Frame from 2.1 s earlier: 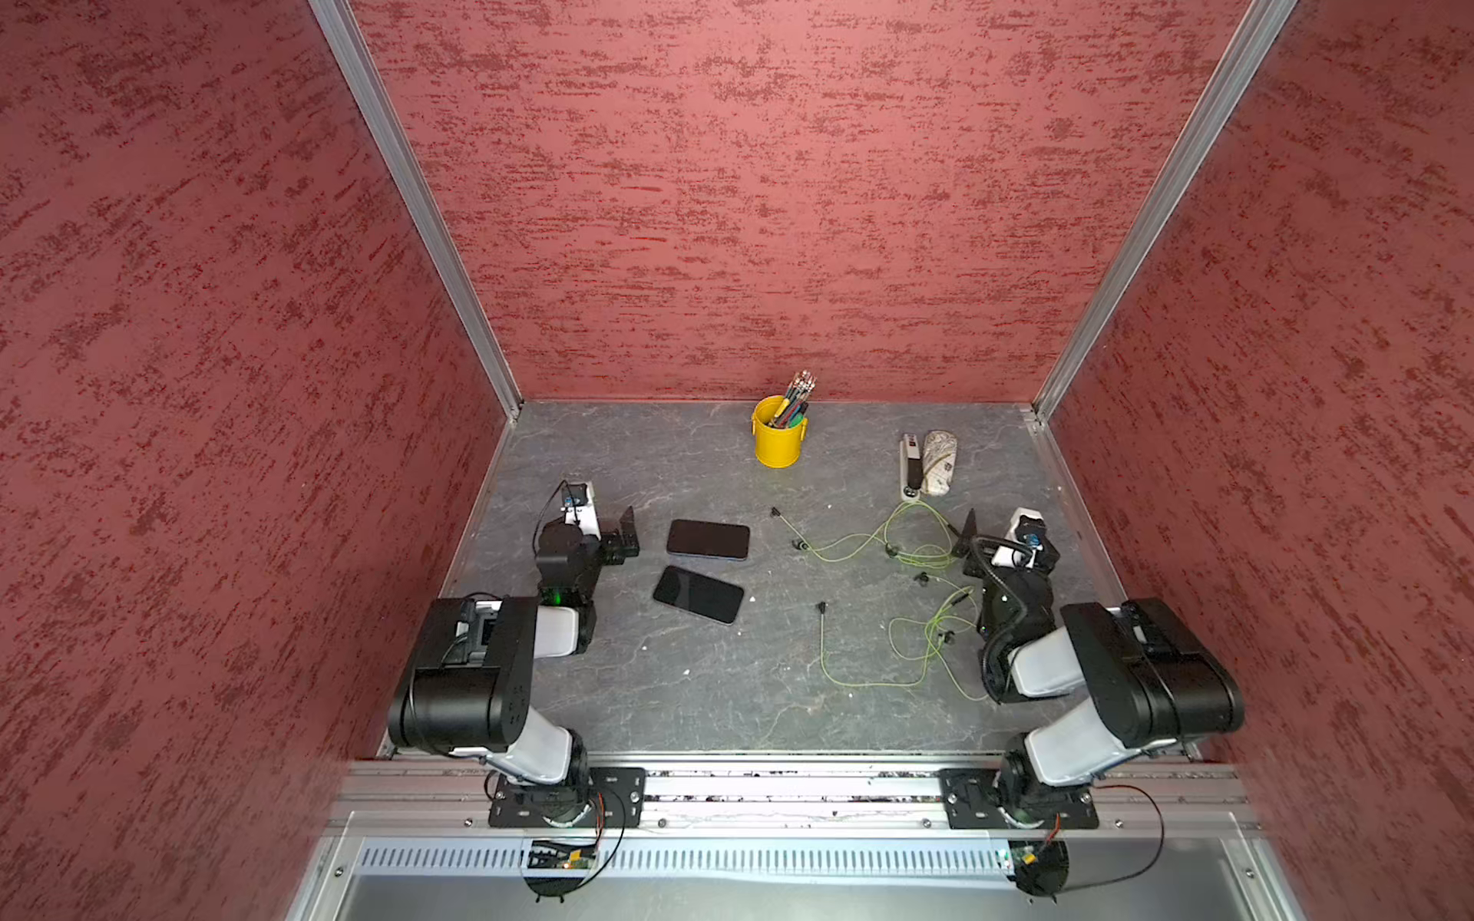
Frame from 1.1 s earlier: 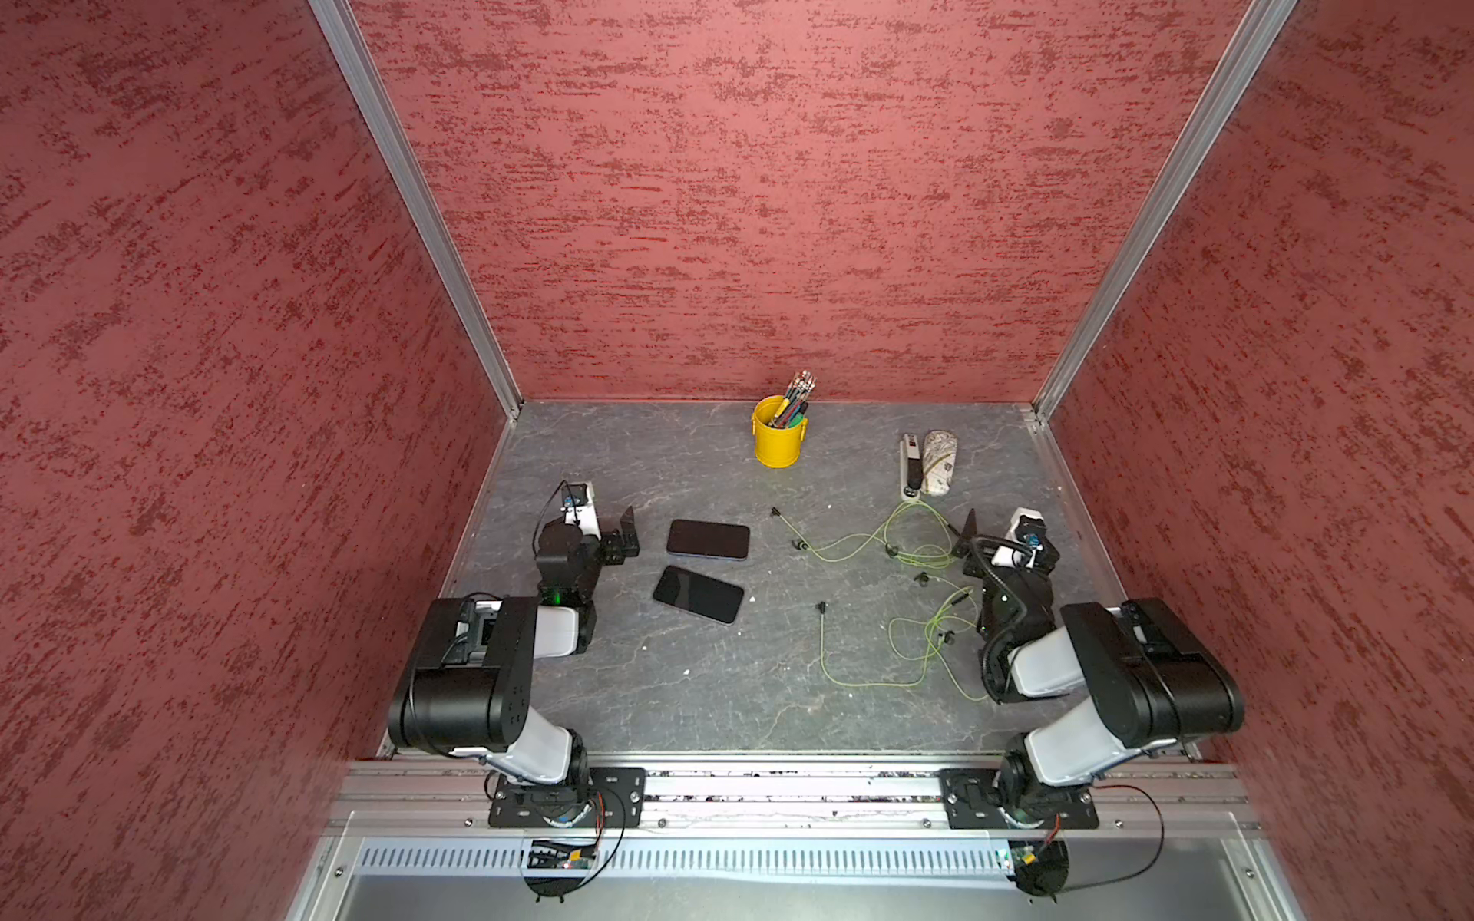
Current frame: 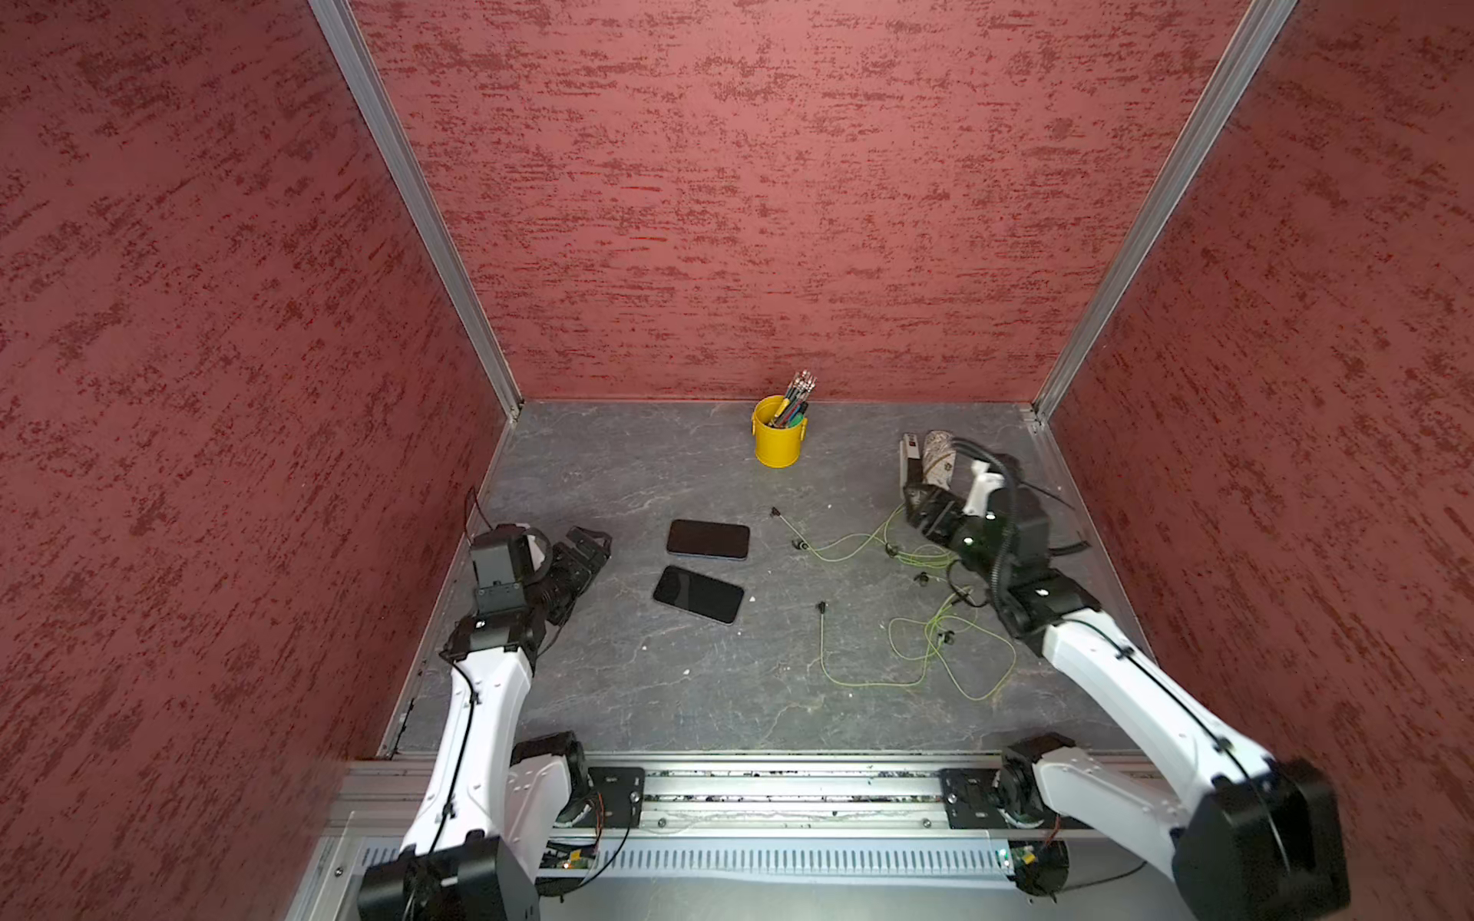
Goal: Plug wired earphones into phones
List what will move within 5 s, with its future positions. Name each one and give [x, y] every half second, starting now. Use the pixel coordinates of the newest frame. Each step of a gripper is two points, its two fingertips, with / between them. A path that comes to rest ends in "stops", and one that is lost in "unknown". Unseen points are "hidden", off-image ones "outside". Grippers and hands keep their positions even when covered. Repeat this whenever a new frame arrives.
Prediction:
robot's left gripper: [580, 583]/[609, 538] [566, 614]/[600, 569] [562, 627]/[597, 578] [563, 629]/[599, 580] [565, 631]/[603, 583] [567, 631]/[606, 583] [582, 630]/[622, 583] [670, 641]/[712, 594] [679, 635]/[714, 587] [687, 623]/[719, 579] [688, 624]/[719, 582]
robot's right gripper: [903, 487]/[937, 504] [813, 574]/[828, 579] [807, 598]/[823, 602] [813, 599]/[828, 602] [813, 603]/[825, 605] [815, 605]/[823, 607] [814, 604]/[818, 604] [807, 590]/[809, 590] [815, 609]/[817, 610] stops

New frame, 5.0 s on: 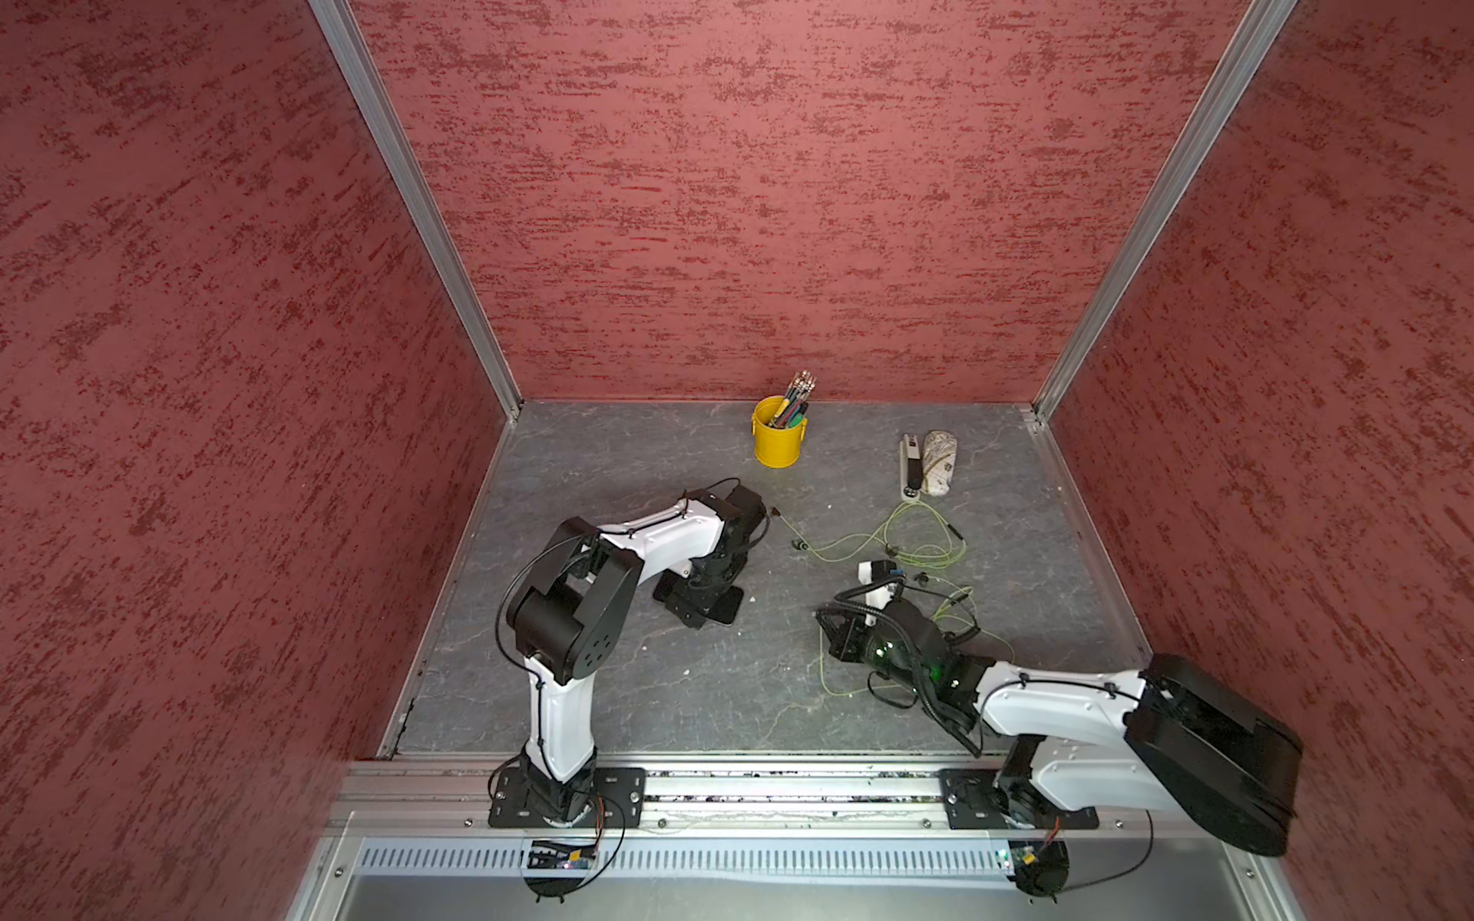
robot's left gripper: [688, 623]/[719, 582] [697, 622]/[724, 581] [703, 619]/[726, 585] [712, 623]/[732, 585] [726, 626]/[745, 587] stops
robot's right gripper: [817, 614]/[820, 615] [816, 615]/[818, 615] [811, 616]/[813, 617] [794, 621]/[796, 622] [770, 612]/[772, 613] [770, 615]/[772, 616] [772, 614]/[774, 615] stops

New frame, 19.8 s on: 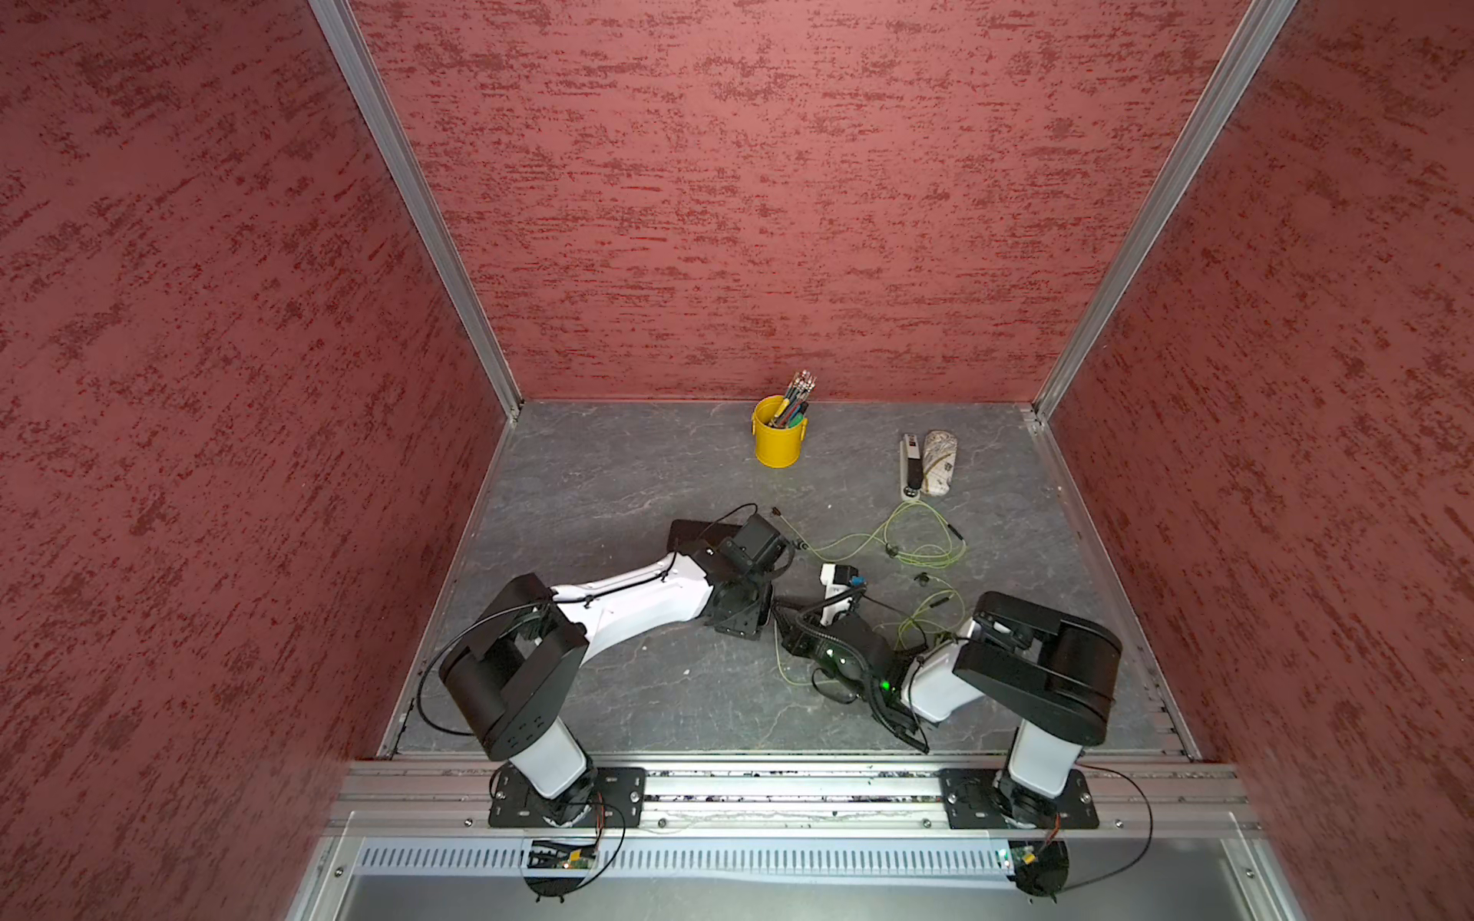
black smartphone: [728, 599] [730, 603] [726, 603] [724, 603] [716, 611] [701, 627] stops
robot's left gripper: [754, 627]/[763, 585] [757, 630]/[767, 588] [750, 631]/[759, 589] [749, 632]/[758, 590] [744, 632]/[754, 590] [716, 658]/[728, 614] [695, 651]/[713, 594] [657, 604]/[696, 560] [662, 580]/[704, 545] [676, 577]/[720, 548] [738, 552]/[784, 542]
robot's right gripper: [772, 604]/[776, 605] [765, 602]/[775, 606] [765, 603]/[776, 607] [773, 609]/[774, 609] [766, 606]/[770, 607] [770, 595]/[791, 602] [797, 542]/[822, 548] [780, 501]/[801, 499] [775, 512]/[793, 509] [782, 516]/[786, 515] [803, 492]/[804, 491]

